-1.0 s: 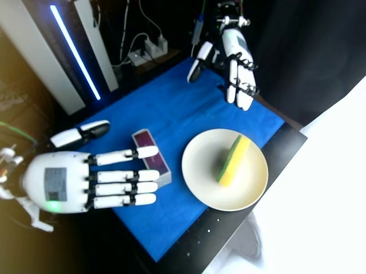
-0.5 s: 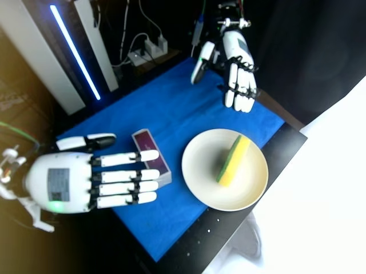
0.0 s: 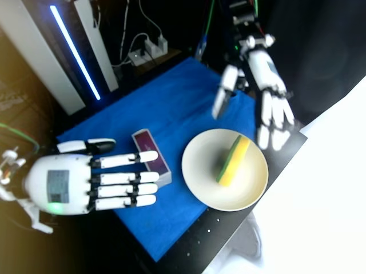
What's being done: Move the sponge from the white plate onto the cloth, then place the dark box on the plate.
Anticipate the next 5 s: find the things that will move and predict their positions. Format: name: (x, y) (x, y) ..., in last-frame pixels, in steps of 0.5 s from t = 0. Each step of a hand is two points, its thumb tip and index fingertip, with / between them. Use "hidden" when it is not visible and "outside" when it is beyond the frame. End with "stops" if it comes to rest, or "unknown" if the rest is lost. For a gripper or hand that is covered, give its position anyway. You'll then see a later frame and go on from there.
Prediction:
yellow and green sponge: (233, 160) (233, 160) (233, 160) (230, 156) (223, 145) (209, 121) (191, 81) (176, 70) (179, 77) (178, 77) (175, 76)
white plate: (225, 170) (225, 170) (225, 170) (227, 168) (218, 167) (209, 171) stops
left robot hand: (115, 143)/(158, 155) (118, 142)/(161, 152) (118, 140)/(161, 152) (120, 140)/(162, 150) (120, 138)/(162, 148) (121, 136)/(163, 145) (121, 132)/(163, 140) (121, 133)/(163, 139) (117, 133)/(163, 136) (121, 133)/(173, 134) (126, 141)/(182, 139)
right robot hand: (215, 118)/(262, 148) (228, 148)/(273, 182) (211, 147)/(249, 182) (216, 143)/(239, 171) (222, 133)/(230, 158) (210, 109)/(217, 135) (189, 70)/(202, 96) (184, 60)/(185, 86) (174, 64)/(186, 101) (164, 64)/(183, 102) (157, 64)/(180, 101)

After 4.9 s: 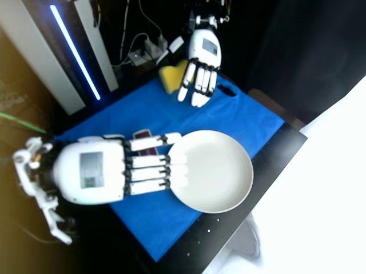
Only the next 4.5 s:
yellow and green sponge: (177, 76) (170, 78) stops
white plate: (209, 171) (209, 171) (209, 171) (206, 175) (203, 180) stops
dark maroon box: (150, 159) (150, 159) (148, 160) (151, 155) (155, 150) (158, 146) (188, 152) (202, 166) (202, 172) (205, 172)
left robot hand: (125, 139)/(181, 137) (132, 150)/(184, 148) (136, 155)/(169, 160) (139, 151)/(170, 154) (142, 147)/(170, 147) (146, 143)/(174, 143) (176, 148)/(205, 150) (190, 156)/(217, 162) (186, 150)/(254, 160) (142, 116)/(217, 123)
right robot hand: (157, 63)/(180, 100) (157, 64)/(180, 101) (157, 65)/(181, 100) (157, 66)/(180, 101) (157, 67)/(180, 102) (155, 67)/(178, 103) (153, 67)/(176, 103) (153, 68)/(176, 104) (152, 69)/(174, 104) (165, 67)/(202, 90)

